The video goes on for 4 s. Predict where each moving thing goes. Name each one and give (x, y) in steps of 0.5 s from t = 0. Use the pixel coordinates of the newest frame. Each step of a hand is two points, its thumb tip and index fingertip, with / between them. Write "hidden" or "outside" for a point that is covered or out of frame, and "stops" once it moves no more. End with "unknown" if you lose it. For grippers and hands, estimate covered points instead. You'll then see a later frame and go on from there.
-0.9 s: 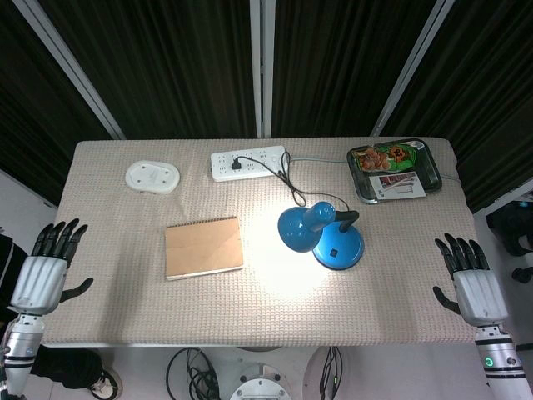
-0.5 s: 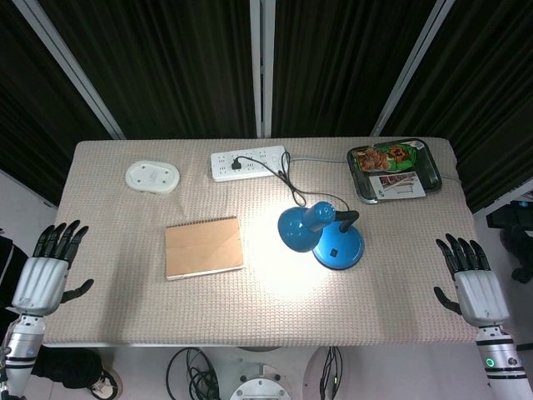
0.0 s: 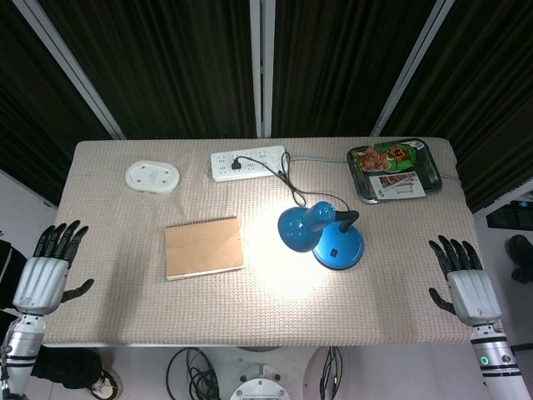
right robot hand: (431, 289)/(430, 242) (413, 288)/(409, 242) (391, 286)/(381, 246) (364, 284)/(350, 249) (353, 285)/(335, 251) (352, 283)/(334, 252) (351, 283)/(334, 252) (353, 281)/(337, 248) (389, 277)/(380, 238)

